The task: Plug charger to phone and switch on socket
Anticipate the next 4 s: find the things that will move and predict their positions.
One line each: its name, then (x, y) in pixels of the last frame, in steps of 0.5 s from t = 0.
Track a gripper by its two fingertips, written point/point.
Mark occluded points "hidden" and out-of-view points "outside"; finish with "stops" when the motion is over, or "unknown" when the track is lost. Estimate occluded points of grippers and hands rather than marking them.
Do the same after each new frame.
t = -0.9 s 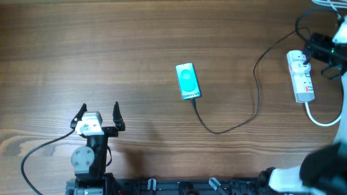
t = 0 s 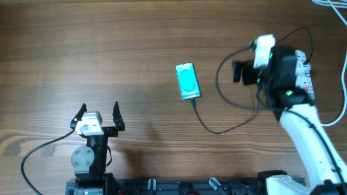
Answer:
robot's right gripper: (233, 64)/(260, 59) (228, 103)/(253, 98) (230, 110)/(255, 104) (235, 106)/(263, 99) (238, 104)/(267, 97) stops

